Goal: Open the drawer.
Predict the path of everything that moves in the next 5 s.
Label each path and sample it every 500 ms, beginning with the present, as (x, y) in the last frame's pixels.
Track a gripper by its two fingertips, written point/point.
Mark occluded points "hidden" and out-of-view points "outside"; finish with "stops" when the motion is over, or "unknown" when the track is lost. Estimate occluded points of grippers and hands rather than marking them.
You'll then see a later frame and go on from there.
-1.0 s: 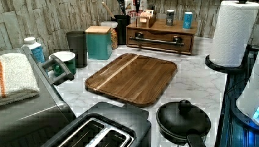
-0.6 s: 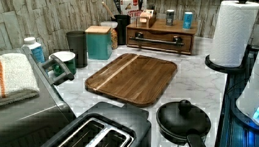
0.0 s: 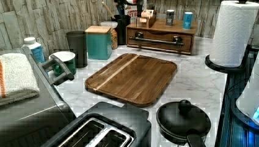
wooden drawer with metal handle: (160, 37) (160, 37) (160, 37) (160, 37) (160, 37) (160, 37) (160, 37) (160, 38) (159, 39) (158, 41) (155, 45)
black robot gripper: (123, 18)/(139, 16) (138, 35)/(147, 28) (145, 35)/(150, 27) (150, 37)/(154, 30) (151, 44)/(155, 36) (152, 49)/(156, 40) (151, 52)/(155, 43) (153, 55)/(156, 45) (151, 57)/(155, 47) (147, 60)/(152, 49) (143, 66)/(148, 55)

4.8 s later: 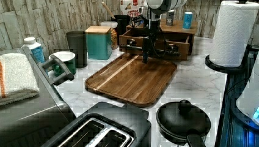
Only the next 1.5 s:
wooden drawer with metal handle: (156, 43) (153, 48) stops
black robot gripper: (145, 63)/(149, 53) (141, 70)/(146, 59) stops

